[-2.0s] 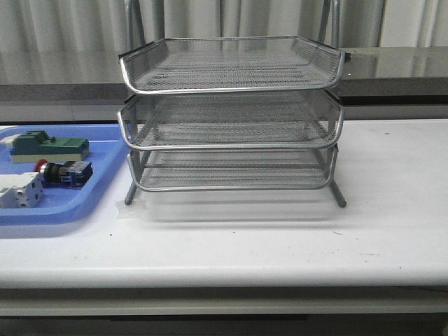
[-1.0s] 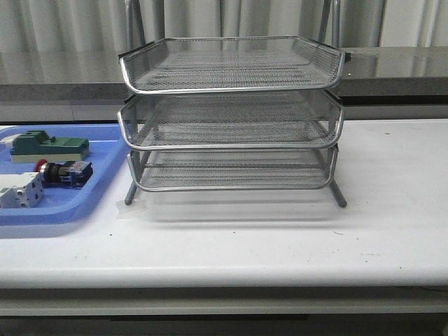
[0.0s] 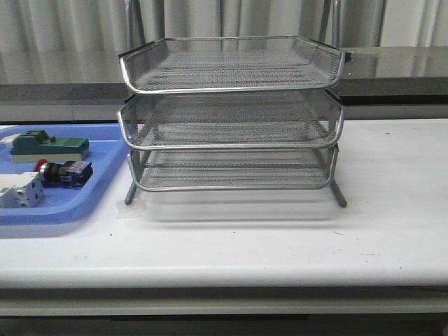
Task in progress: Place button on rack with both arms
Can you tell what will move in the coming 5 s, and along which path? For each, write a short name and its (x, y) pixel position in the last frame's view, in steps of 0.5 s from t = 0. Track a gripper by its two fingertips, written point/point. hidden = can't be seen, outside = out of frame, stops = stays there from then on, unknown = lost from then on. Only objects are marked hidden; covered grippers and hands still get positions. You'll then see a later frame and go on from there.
silver mesh rack tray: (231, 120) (231, 120) (231, 120) (231, 120) (231, 119) (232, 127) (234, 141) (236, 151) stops
robot's right gripper: outside (447, 92)/outside (370, 111)/(401, 140) (328, 119)/(349, 147) (312, 132)/(330, 157) (317, 145)/(323, 153) (341, 186)/(348, 195) (364, 206)/(372, 216) (375, 198)/(412, 229) (440, 206)/outside outside

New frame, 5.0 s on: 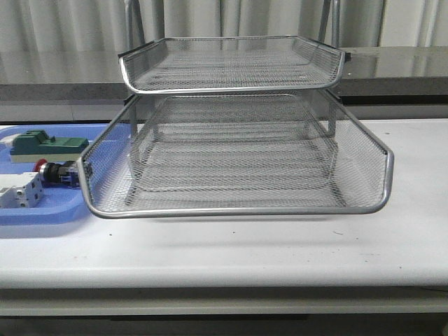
robot's left gripper: outside outside outside outside outside outside outside outside outside (28, 100)/(46, 120) (54, 131)/(64, 156)

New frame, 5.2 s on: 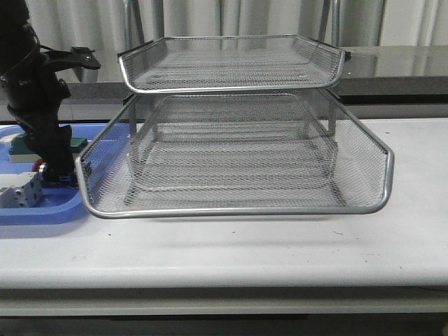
red push button switch: (63, 173) (63, 173) (62, 171) (61, 168) (44, 120) (22, 73) (93, 51) (168, 48) (214, 108) (229, 136) (232, 144)
robot's left gripper: (57, 143)/(66, 168) (63, 160)/(70, 187) (66, 170)/(70, 187) (65, 165)/(68, 176) (45, 123)/(47, 134) (15, 68)/(16, 77) (55, 24)/(55, 33) (184, 38)/(183, 50) (241, 104)/(243, 119) (243, 127)/(247, 149) (241, 108)/(249, 133)

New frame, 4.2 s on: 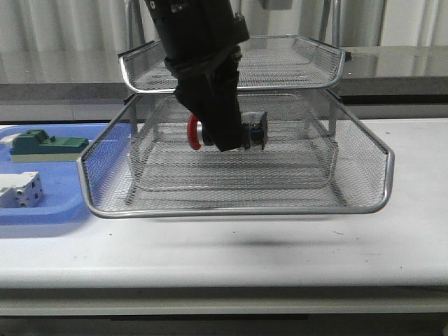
red push button switch: (227, 131) (230, 139) (233, 148) (234, 153) stops
robot's left gripper: (243, 125)/(245, 140) (243, 125)/(247, 151) (230, 65)/(239, 87) outside/(83, 3) outside outside outside outside outside outside outside
robot's right gripper: outside outside outside outside outside outside outside outside outside outside (411, 120)/(411, 120)

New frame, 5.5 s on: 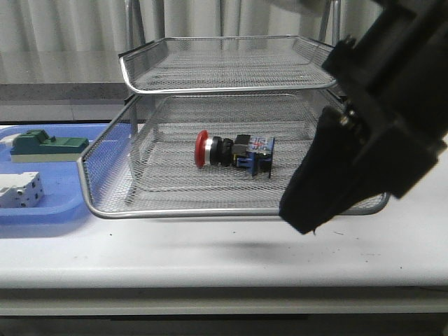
red push button switch: (234, 153) (234, 153) (233, 137) (233, 129) (233, 121) stops
silver mesh rack tray: (235, 154) (235, 154) (234, 141) (234, 133) (233, 126) stops
robot's right gripper: (291, 217)/(291, 217) (260, 260)/(260, 260) (254, 223)/(254, 223) (266, 192)/(266, 192) (265, 183)/(265, 183) (289, 123)/(289, 123) outside outside outside outside outside

